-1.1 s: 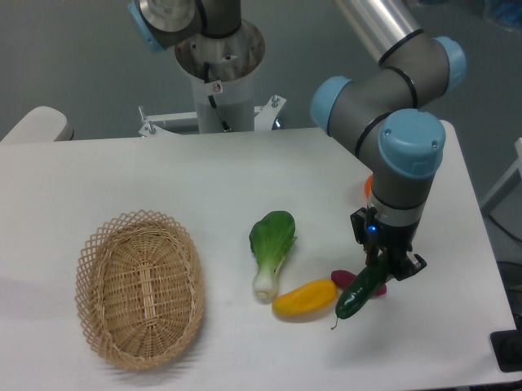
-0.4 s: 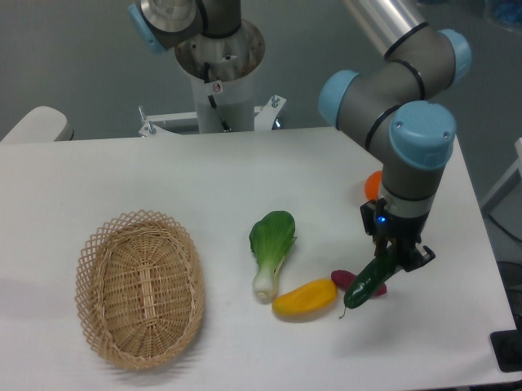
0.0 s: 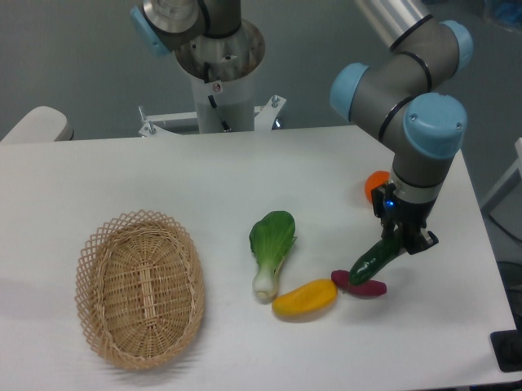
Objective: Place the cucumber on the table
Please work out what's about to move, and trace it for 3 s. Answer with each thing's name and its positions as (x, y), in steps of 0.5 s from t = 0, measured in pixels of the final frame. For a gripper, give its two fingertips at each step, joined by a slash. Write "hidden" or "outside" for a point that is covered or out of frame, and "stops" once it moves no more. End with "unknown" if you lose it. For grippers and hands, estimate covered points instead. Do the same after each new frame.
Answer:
dark green cucumber: (379, 257) (368, 247) (358, 241) stops
gripper: (395, 243)/(393, 241) (384, 238)/(383, 236) (375, 236)/(374, 233) (366, 235)/(364, 231) (383, 252)/(367, 214) (381, 259)/(352, 224) (338, 279)/(299, 249)

